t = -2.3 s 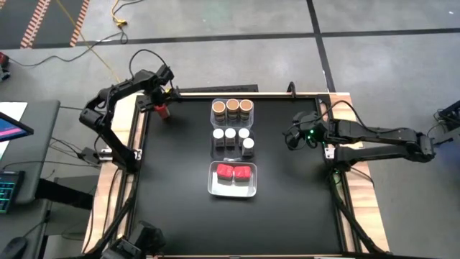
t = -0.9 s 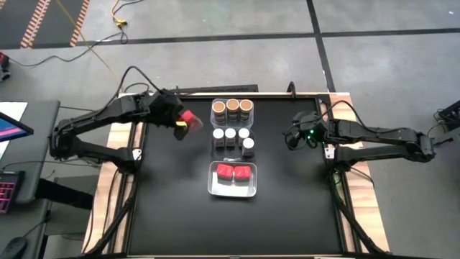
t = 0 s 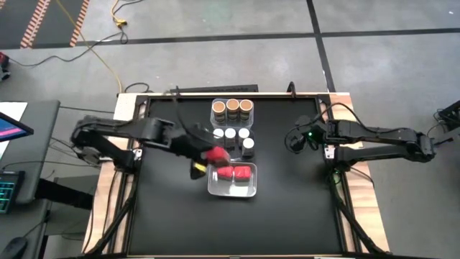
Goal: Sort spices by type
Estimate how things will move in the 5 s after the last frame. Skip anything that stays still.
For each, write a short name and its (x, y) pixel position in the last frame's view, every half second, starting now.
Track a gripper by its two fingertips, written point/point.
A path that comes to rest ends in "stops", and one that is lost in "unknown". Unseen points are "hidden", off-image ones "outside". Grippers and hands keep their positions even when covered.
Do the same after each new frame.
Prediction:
red-lidded spice container: (218, 157) (229, 183) (227, 188) (225, 186) stops
robot's left gripper: (213, 149)/(214, 161) (224, 175)/(224, 188) (222, 181)/(222, 193) (221, 177)/(220, 189) stops

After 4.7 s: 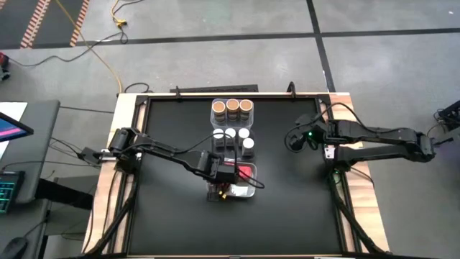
robot's left gripper: (223, 177)/(222, 188) (223, 177)/(222, 191) (218, 172)/(219, 186) (214, 167)/(214, 182) (214, 155)/(216, 169) (196, 145)/(197, 158) (186, 140)/(188, 152) (180, 140)/(182, 153) (182, 143)/(182, 156) stops
robot's right gripper: (288, 135)/(299, 125) (288, 135)/(299, 125) (288, 135)/(299, 125) (288, 135)/(299, 125) (288, 136)/(299, 125) (288, 136)/(299, 125) (286, 134)/(297, 124) (286, 134)/(297, 124) (286, 134)/(297, 124) (283, 149)/(290, 136) (288, 157)/(290, 141)

